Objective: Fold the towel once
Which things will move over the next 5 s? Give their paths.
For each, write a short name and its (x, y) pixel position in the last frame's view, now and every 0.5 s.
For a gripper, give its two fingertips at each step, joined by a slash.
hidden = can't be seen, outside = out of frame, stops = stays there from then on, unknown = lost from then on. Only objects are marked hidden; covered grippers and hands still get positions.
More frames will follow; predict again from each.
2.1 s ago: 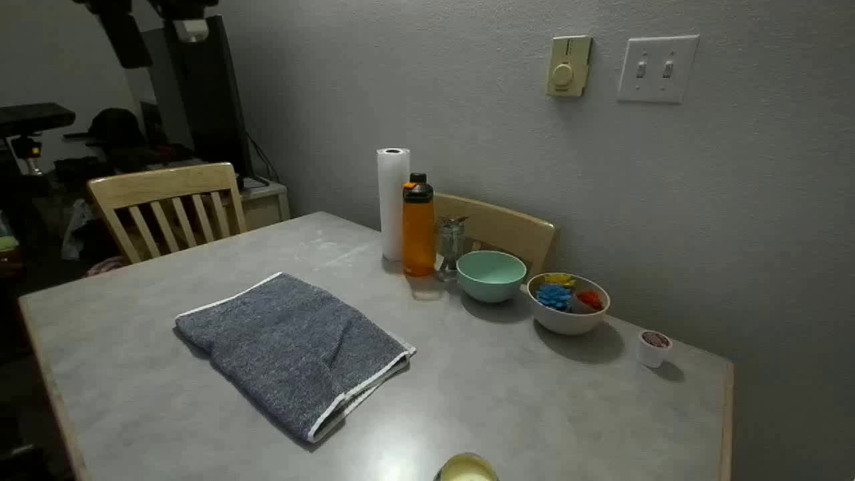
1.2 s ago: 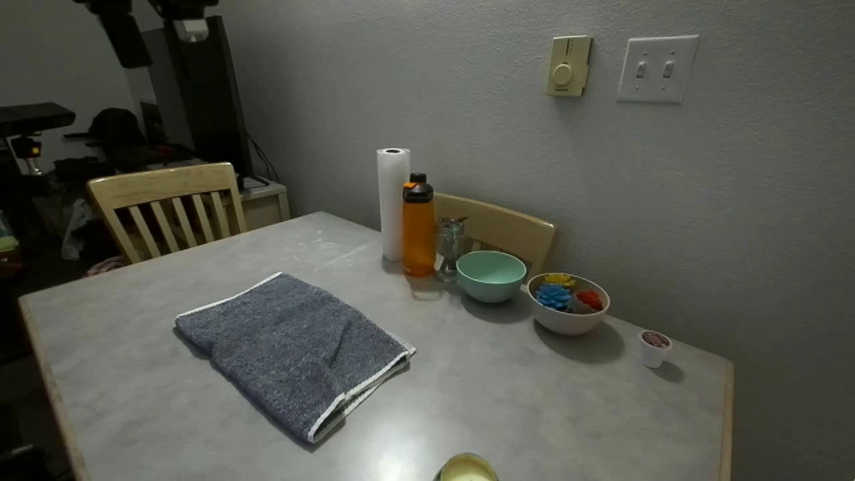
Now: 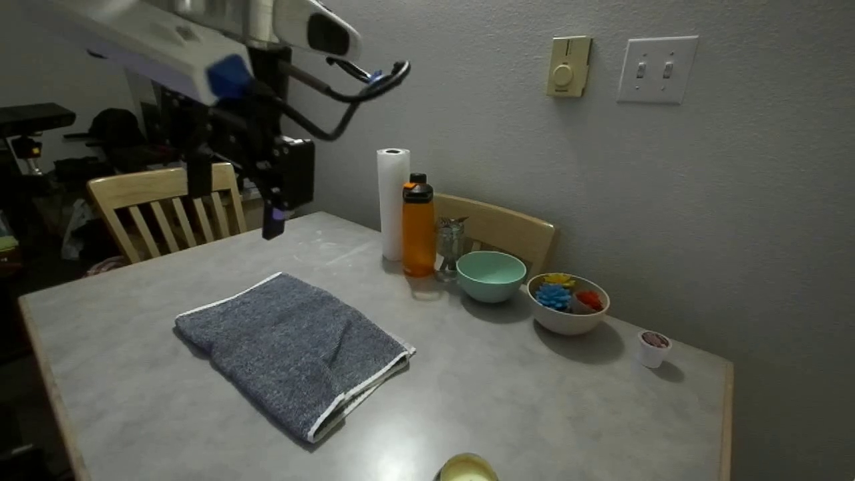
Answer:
gripper: (274, 236)/(205, 201) (291, 246)/(222, 213) (306, 250)/(239, 221) (336, 301)/(276, 269) (341, 304)/(282, 272) (330, 327)/(281, 290) (338, 358)/(293, 319) (350, 377)/(310, 336) (369, 379)/(330, 339) (379, 379)/(341, 338) (380, 386)/(345, 344)

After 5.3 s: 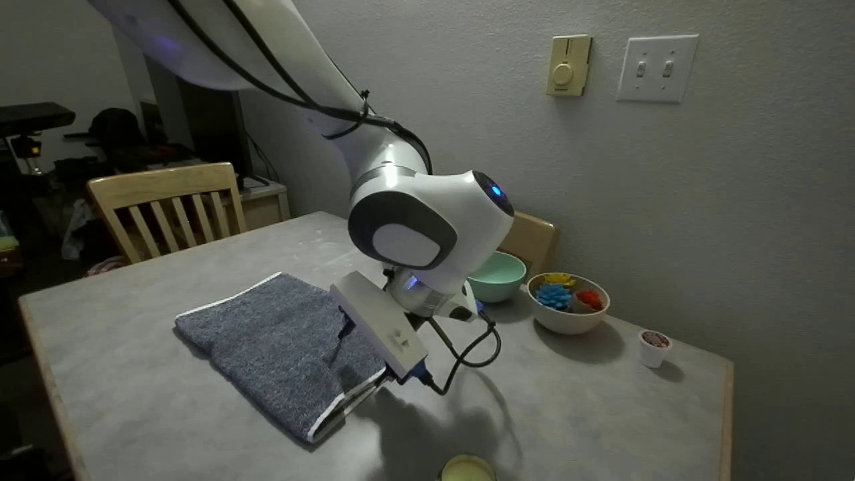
blue-gray striped towel: (293, 351) (293, 351) (293, 351) (293, 351) (292, 351) (290, 351) (289, 351) (300, 354) (306, 347) (299, 328) (291, 321)
gripper: (379, 383)/(344, 342) (382, 376)/(349, 336) (394, 382)/(356, 345) (388, 382)/(352, 345) (386, 381)/(350, 344) (379, 374)/(351, 342) (368, 370)/(359, 358) (378, 372)/(375, 368) (386, 324)/(383, 321) (342, 276)/(339, 274) (314, 265)/(311, 263)

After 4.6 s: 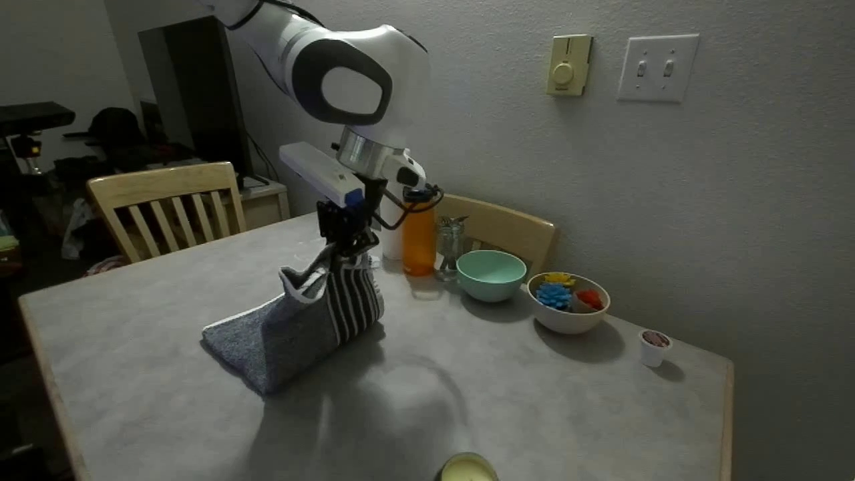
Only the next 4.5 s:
blue-gray striped towel: (298, 325) (290, 321) (287, 322) (287, 326) (286, 327) (282, 326) (276, 324) stops
gripper: (335, 271)/(332, 268) (310, 265)/(307, 262) (300, 264)/(297, 262) (306, 275)/(303, 273) (304, 279)/(302, 276) (295, 274)/(292, 271) (285, 277)/(283, 274) (288, 288)/(276, 276) (299, 288)/(273, 261) (310, 269)/(279, 242)

